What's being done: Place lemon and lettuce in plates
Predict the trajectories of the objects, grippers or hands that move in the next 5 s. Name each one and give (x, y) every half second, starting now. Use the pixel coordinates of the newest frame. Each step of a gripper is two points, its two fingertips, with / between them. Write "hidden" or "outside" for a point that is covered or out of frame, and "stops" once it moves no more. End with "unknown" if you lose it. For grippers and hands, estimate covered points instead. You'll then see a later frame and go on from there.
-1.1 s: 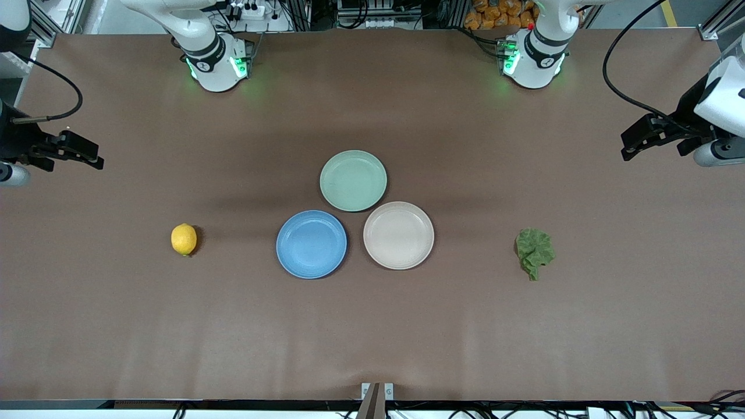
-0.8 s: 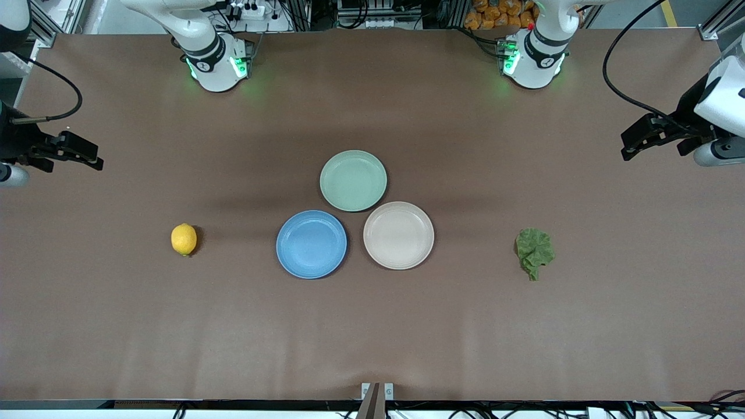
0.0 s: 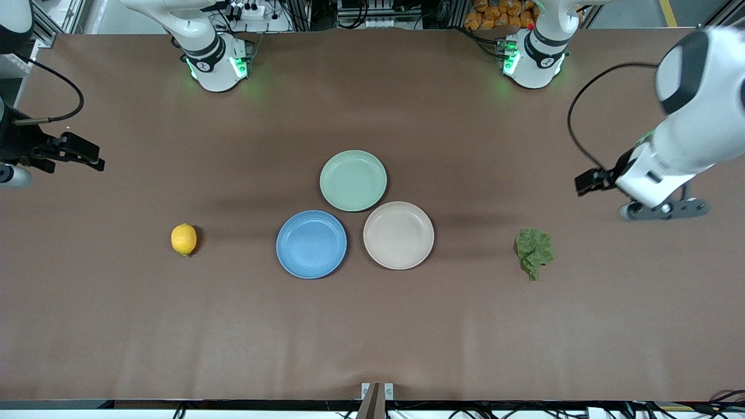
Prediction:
yellow lemon: (184, 240) (184, 240) (184, 240) (184, 240) (184, 240) (185, 240) (200, 244) (256, 238) (286, 238) (298, 242) (298, 242)
green lettuce leaf: (534, 251) (534, 251) (534, 251) (534, 251) (535, 251) (539, 252) (500, 242) (439, 229) (413, 234) (403, 243) (403, 243)
robot's left gripper: (581, 192)/(624, 190) (544, 230)/(579, 230) (528, 250)/(560, 252) (521, 254)/(549, 256) (528, 257)/(533, 258) (538, 257)/(540, 257) (501, 246)/(502, 246) (429, 228)/(431, 228) (397, 230)/(401, 229) (401, 247)/(430, 243) (457, 226)/(498, 218)
robot's right gripper: (57, 169)/(101, 167) (71, 184)/(113, 183) (111, 227)/(145, 229) (144, 238)/(175, 238) (170, 239)/(199, 240) (177, 237)/(200, 238) (186, 239)/(206, 240) (253, 235)/(273, 239) (289, 237)/(308, 241) (285, 240)/(313, 247) (206, 234)/(240, 241)

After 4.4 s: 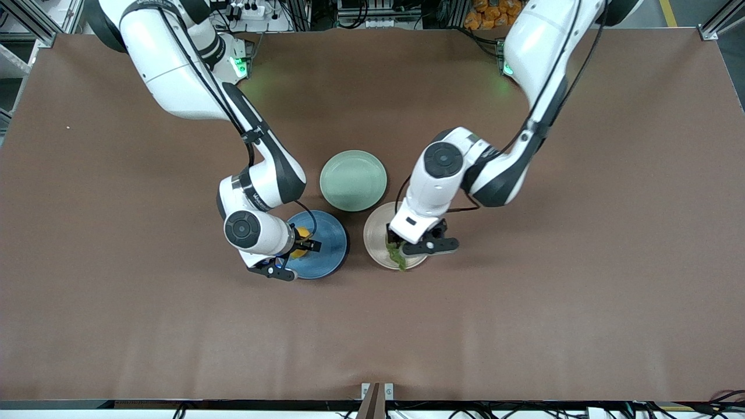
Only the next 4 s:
robot's left gripper: (397, 245)/(421, 242) (445, 231)/(484, 223) (529, 204)/(576, 200) (602, 169)/(652, 168) (616, 155)/(667, 152) (620, 155)/(671, 152) (623, 154)/(674, 150) stops
robot's right gripper: (287, 240)/(313, 245) (229, 232)/(262, 240) (92, 216)/(134, 217) (52, 169)/(99, 169) (66, 159)/(111, 158) (72, 157)/(117, 156) stops

